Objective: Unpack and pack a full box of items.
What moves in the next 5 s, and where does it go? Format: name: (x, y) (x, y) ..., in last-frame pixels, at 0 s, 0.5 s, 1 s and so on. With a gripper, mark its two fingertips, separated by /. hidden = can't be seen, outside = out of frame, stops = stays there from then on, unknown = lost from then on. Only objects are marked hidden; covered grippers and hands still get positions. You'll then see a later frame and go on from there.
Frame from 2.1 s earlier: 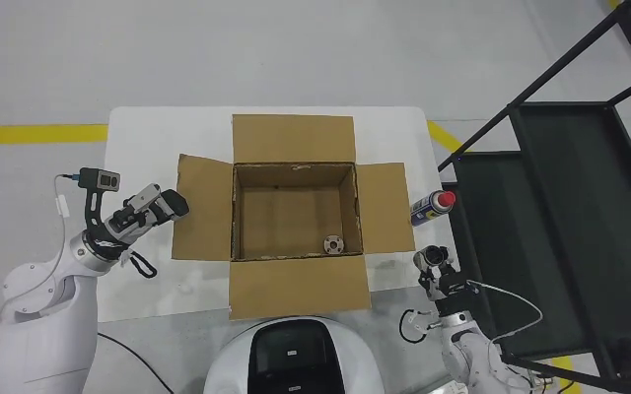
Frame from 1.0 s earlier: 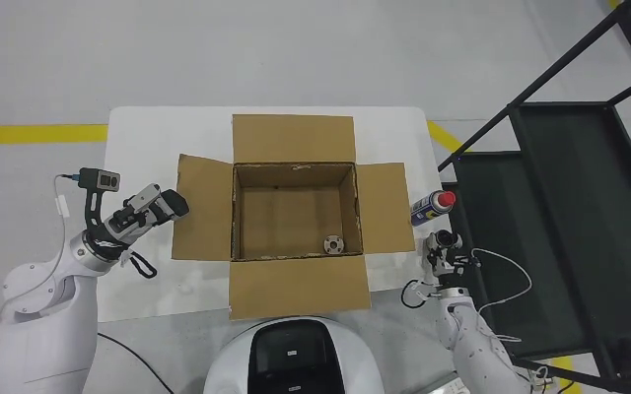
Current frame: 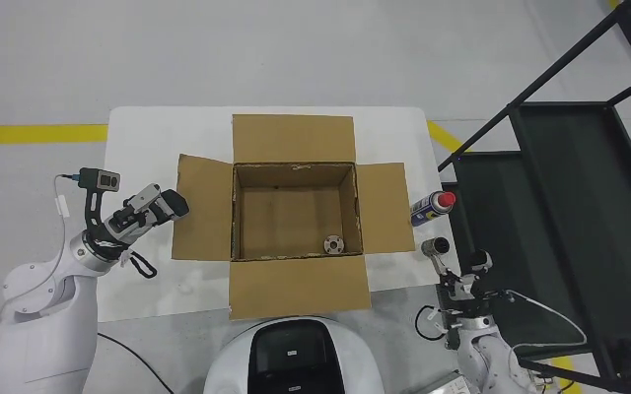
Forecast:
robot's right gripper: (428, 256)/(478, 248) (394, 243)/(448, 208) (325, 248)/(356, 190) (323, 246)/(348, 187) (323, 246)/(348, 187) (323, 246)/(348, 187) (323, 246)/(348, 187) (323, 247)/(348, 187) (323, 246)/(348, 187) (322, 250)/(331, 190) (331, 246)/(327, 192)

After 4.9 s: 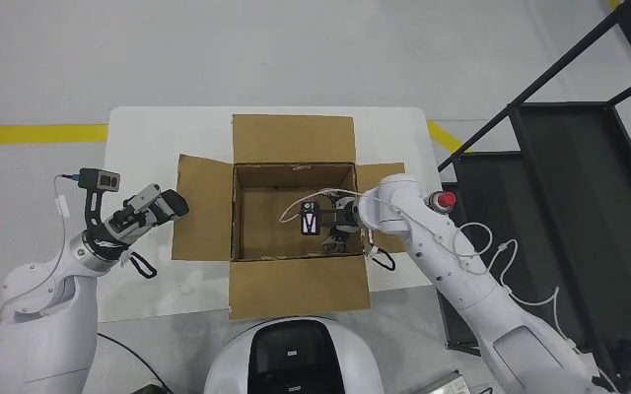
open cardboard box: (296, 213) (296, 213) (296, 213) (296, 213) (296, 213) (296, 213) (296, 213) (296, 213) (296, 213) (289, 209) (282, 206)
robot's left gripper: (187, 196)/(154, 189) (187, 196)/(154, 189) (187, 196)/(154, 189) (150, 179)/(114, 174) stops
robot's right gripper: (326, 247)/(325, 192) (330, 255)/(323, 200) (330, 256)/(324, 200) (316, 244)/(326, 183) (333, 242)/(344, 191) (333, 238)/(347, 193) (397, 219)/(405, 205) (406, 231)/(418, 233) (392, 234)/(397, 237) (393, 222)/(393, 222) (388, 210)/(388, 210)

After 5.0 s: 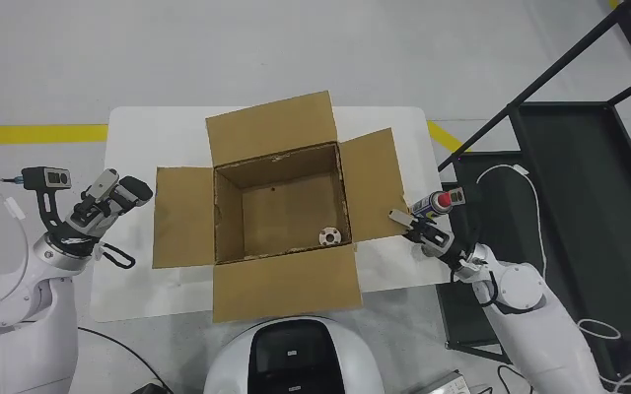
round metal flange: (329, 237) (293, 246) (263, 252) stops
robot's left gripper: (147, 179)/(111, 174) (147, 179)/(111, 174) (147, 179)/(111, 174) (147, 180)/(111, 174) (161, 216)/(163, 207) (122, 192)/(92, 185) stops
robot's right gripper: (388, 210)/(388, 210) (386, 214)/(386, 214) (389, 221)/(387, 225) (414, 215)/(410, 215) (423, 215)/(417, 202) (397, 283)/(391, 269) (371, 294)/(373, 287) (365, 289)/(368, 279) (350, 301)/(358, 296) (341, 297)/(344, 295) (340, 290)/(340, 290)

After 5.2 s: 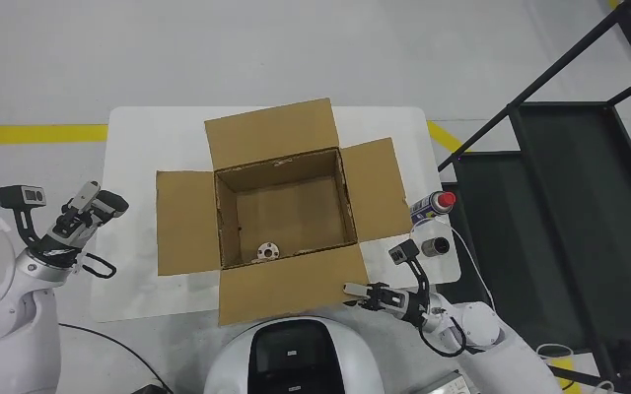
robot's left gripper: (122, 192)/(92, 185) (122, 192)/(92, 185) (128, 207)/(111, 198) (122, 208)/(106, 200) (118, 209)/(102, 203) (114, 207)/(96, 201) stops
robot's right gripper: (342, 286)/(341, 286) (342, 280)/(341, 280) (341, 281)/(341, 281) (345, 274)/(345, 274) (345, 272)/(345, 273) (351, 263)/(350, 264) (338, 293)/(338, 293) (367, 282)/(360, 288) (391, 284)/(388, 268) (345, 278)/(353, 236) (342, 271)/(353, 229)

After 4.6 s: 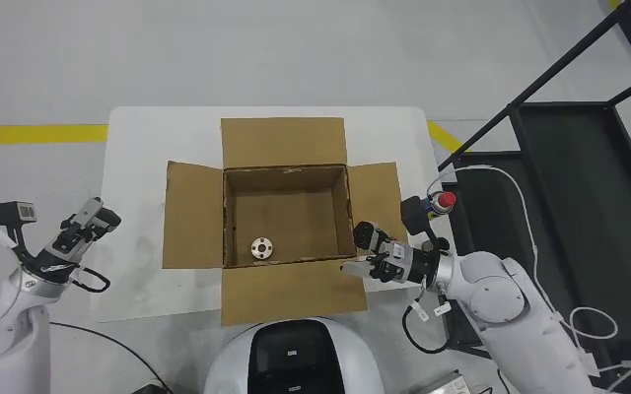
robot's left gripper: (114, 207)/(96, 201) (114, 207)/(96, 201) (114, 207)/(96, 201) (114, 207)/(96, 201) (124, 208)/(114, 204) (124, 208)/(114, 204) (126, 208)/(117, 203) (148, 206)/(152, 202) (186, 215)/(195, 215) (206, 215)/(212, 216) (150, 211)/(142, 204)
robot's right gripper: (342, 272)/(352, 230) (335, 267)/(351, 224) (293, 248)/(308, 193) (290, 248)/(304, 192) (278, 247)/(278, 192) (272, 256)/(269, 205) (261, 261)/(256, 207) (259, 263)/(254, 201) (272, 274)/(280, 204) (288, 272)/(308, 204) (274, 256)/(284, 192)

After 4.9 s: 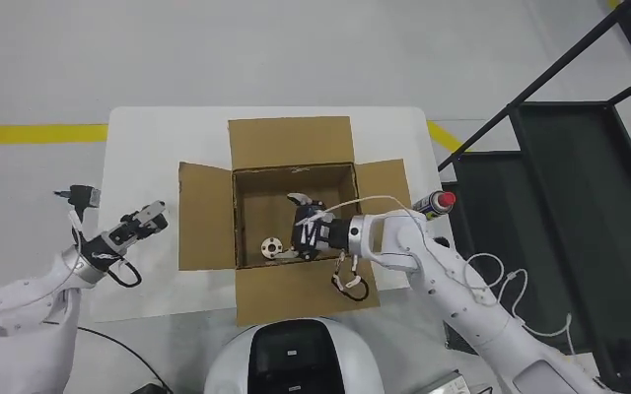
round metal flange: (272, 248) (272, 248) (272, 248) (272, 248) (272, 248) (272, 248) (272, 248) (272, 248) (269, 244) (258, 233) (257, 233)
robot's left gripper: (165, 211)/(161, 205) (125, 212)/(108, 203) stops
robot's right gripper: (276, 263)/(288, 197) (276, 249)/(279, 192) (281, 263)/(271, 211) (274, 262)/(263, 208) (273, 253)/(257, 198) (278, 258)/(262, 207) (279, 262)/(261, 213) (282, 265)/(263, 217) (281, 262)/(263, 218) (268, 232)/(267, 229) (272, 255)/(258, 212)

